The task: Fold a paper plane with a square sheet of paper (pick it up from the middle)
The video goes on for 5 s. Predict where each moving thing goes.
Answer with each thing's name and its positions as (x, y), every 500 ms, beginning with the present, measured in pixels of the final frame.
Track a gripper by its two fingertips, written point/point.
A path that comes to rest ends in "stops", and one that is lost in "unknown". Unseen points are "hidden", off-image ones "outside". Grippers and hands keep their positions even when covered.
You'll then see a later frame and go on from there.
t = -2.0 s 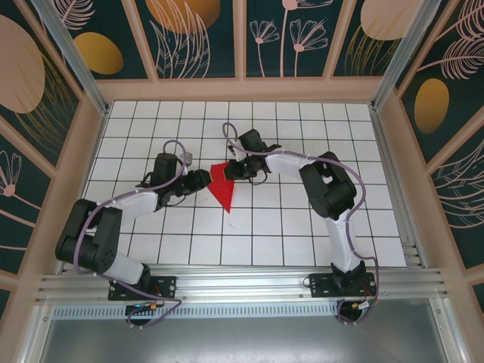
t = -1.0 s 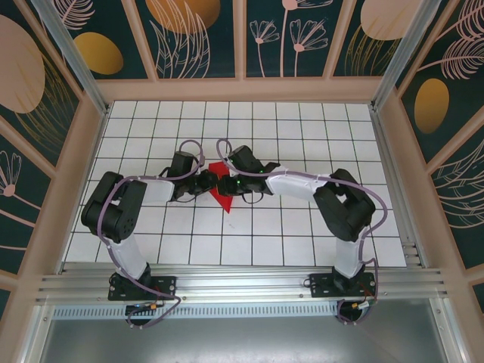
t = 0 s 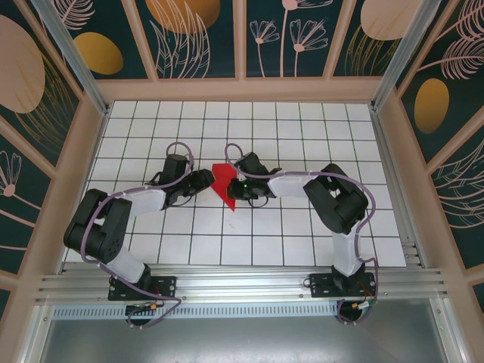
red folded paper: (225, 183) (225, 182) (225, 181) (228, 181) (230, 181) (235, 180) (237, 180) (238, 180) (231, 185) (232, 185) (233, 181)
robot's left gripper: (205, 183)/(213, 178) (210, 190)/(217, 185) (213, 190)/(217, 187) (216, 186)/(218, 184) (217, 180)/(217, 180) (226, 185)/(226, 185) stops
robot's right gripper: (230, 194)/(232, 194) (231, 193)/(233, 194) (231, 193)/(233, 194) (231, 193)/(233, 194) (236, 188)/(243, 188) (243, 198)/(250, 195) (237, 204)/(243, 199) (233, 202)/(238, 198) (239, 203)/(239, 202) (240, 202)/(241, 201) (234, 199)/(240, 194)

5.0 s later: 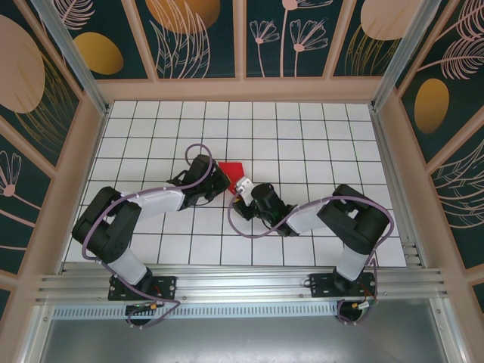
red folded paper: (233, 181) (233, 181) (229, 180) (227, 184) (224, 188) stops
robot's left gripper: (227, 182)/(227, 182) (227, 182)/(228, 182) (215, 179)/(222, 173) (203, 183)/(215, 174) (207, 183)/(218, 177) (211, 185)/(219, 182) (215, 186)/(222, 183) (218, 182)/(223, 180) stops
robot's right gripper: (235, 200)/(240, 195) (233, 197)/(238, 192) (235, 194)/(235, 194) (231, 193)/(231, 193) (233, 191)/(233, 191) (226, 194)/(226, 194) (224, 194)/(224, 194) (226, 195)/(226, 195) (225, 195)/(225, 195) (225, 195)/(227, 195) (227, 193)/(230, 193)

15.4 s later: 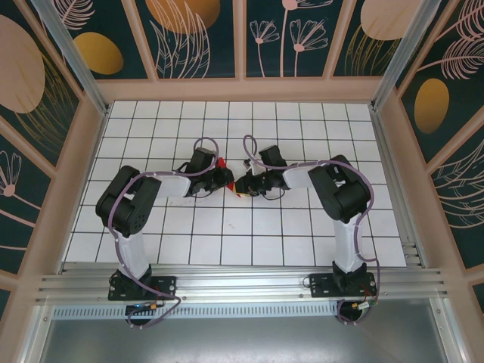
red folded paper: (226, 176) (226, 176) (228, 175) (232, 173) (233, 172) (236, 171) (238, 171) (238, 176) stops
robot's left gripper: (226, 180)/(231, 178) (226, 180)/(232, 177) (226, 172)/(233, 169) (232, 173)/(237, 170) (233, 177)/(237, 175) (235, 177)/(239, 175) (236, 176)/(241, 175) (233, 168)/(240, 166) (226, 169)/(234, 166) (199, 177)/(208, 170) (207, 182)/(215, 176)
robot's right gripper: (234, 191)/(236, 192) (237, 192)/(237, 192) (240, 191)/(241, 191) (243, 190)/(243, 190) (243, 190)/(243, 190) (243, 190)/(243, 190) (244, 188)/(246, 189) (248, 194)/(249, 194) (243, 190)/(252, 188) (232, 184)/(240, 180) (241, 181)/(245, 180)

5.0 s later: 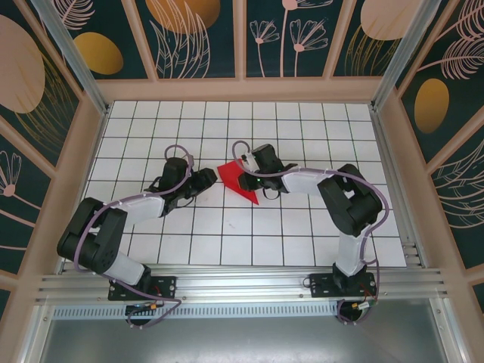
robot's left gripper: (207, 182)/(215, 176) (228, 192)/(235, 187) (232, 186)/(234, 184) (226, 184)/(227, 184) (223, 187)/(223, 187) (229, 183)/(229, 183) (234, 179)/(234, 179) (234, 181)/(235, 181) (235, 180)/(236, 180) (231, 177)/(236, 173) (226, 176)/(231, 172)
robot's right gripper: (241, 181)/(245, 180) (246, 183)/(249, 183) (246, 184)/(248, 184) (243, 177)/(249, 176) (236, 191)/(239, 190) (238, 196)/(246, 194) (241, 197)/(250, 194) (239, 191)/(248, 188) (240, 192)/(248, 188) (242, 191)/(243, 191) (238, 197)/(238, 197)

